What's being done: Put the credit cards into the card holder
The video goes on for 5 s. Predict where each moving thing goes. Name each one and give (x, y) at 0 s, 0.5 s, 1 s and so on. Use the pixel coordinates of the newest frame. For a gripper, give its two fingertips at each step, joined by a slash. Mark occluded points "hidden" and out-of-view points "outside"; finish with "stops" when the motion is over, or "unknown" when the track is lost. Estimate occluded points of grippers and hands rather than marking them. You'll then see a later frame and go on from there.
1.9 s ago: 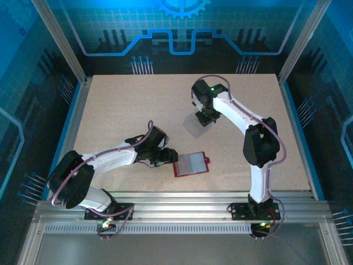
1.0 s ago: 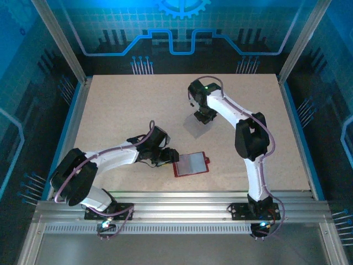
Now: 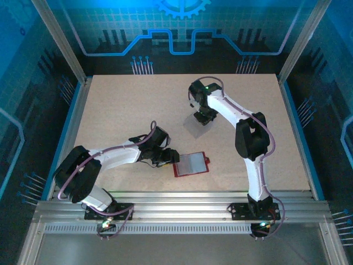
robot's right gripper: (205, 123)/(209, 121) (206, 125)/(210, 122) (207, 124)/(209, 123) (209, 122)/(209, 122) (208, 122)/(209, 122) (207, 124)/(208, 123) (206, 125)/(207, 125) stops

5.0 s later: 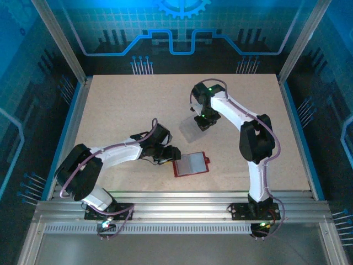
robot's right gripper: (204, 130)/(207, 128) (202, 131)/(205, 129) (202, 131)/(205, 129) (202, 130)/(204, 129) (203, 129)/(204, 129) (203, 129)/(206, 128) (201, 130)/(204, 128) (201, 131)/(203, 130) (202, 130)/(202, 130) (203, 126)/(205, 125) (198, 126)/(201, 123)

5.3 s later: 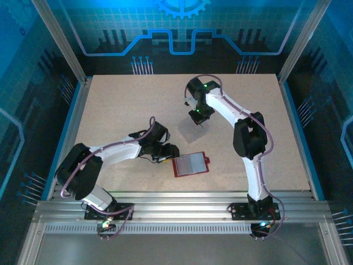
white credit card: (198, 122) (196, 124) (194, 126) stops
robot's left gripper: (169, 159)/(178, 157) (169, 151)/(177, 148) (177, 139)/(179, 138) (187, 134)/(187, 133) (190, 133)/(190, 132) stops
robot's right gripper: (199, 123)/(199, 123) (202, 122)/(203, 122) (195, 129)/(195, 129) stops

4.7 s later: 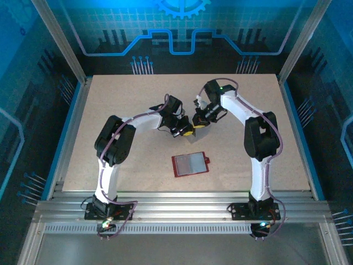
white credit card: (194, 128) (194, 128) (195, 127) (199, 121) (204, 121) (205, 133) (203, 148) (200, 153) (199, 154) (198, 154) (193, 155)
robot's left gripper: (191, 133)/(191, 133) (191, 133)/(192, 133) (191, 133)/(192, 133) (191, 132)/(191, 132) (183, 126)/(185, 125) (173, 157)/(180, 156) (171, 164)/(179, 163) (171, 166)/(179, 165) stops
robot's right gripper: (193, 127)/(194, 127) (193, 126)/(195, 127) (195, 125)/(195, 125) (203, 120)/(203, 120) (209, 116)/(209, 116) (210, 133)/(210, 133) (209, 150)/(209, 150) (203, 155)/(203, 155) (202, 160)/(202, 160) (204, 157)/(204, 157) (200, 157)/(200, 157)

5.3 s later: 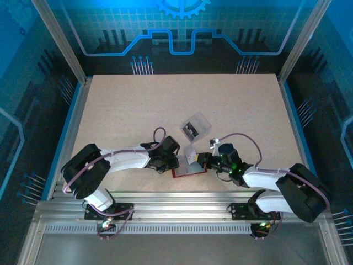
white credit card: (190, 154) (187, 153) (189, 153) (189, 155) (190, 158) (192, 160) (194, 162) (193, 164) (193, 165) stops
robot's right gripper: (196, 157)/(196, 157) (193, 156)/(193, 156) (194, 156)/(195, 157) (194, 159)/(194, 159) (195, 161)/(195, 161) (199, 164)/(199, 164) (200, 164)/(201, 164) (200, 171)/(200, 171) stops

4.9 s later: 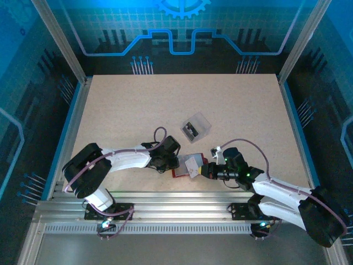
white credit card: (192, 167) (192, 166) (193, 167) (193, 168) (191, 167) (191, 165) (189, 164) (186, 164) (184, 165) stops
robot's right gripper: (199, 170)/(199, 170) (199, 169)/(200, 170) (200, 171)/(200, 171) (200, 173)/(201, 173) (199, 170)/(199, 170) (197, 168)/(197, 168) (197, 167)/(198, 167) (192, 167)/(192, 168) (188, 171)/(188, 171) (184, 167)/(188, 168) (188, 168)/(190, 168)

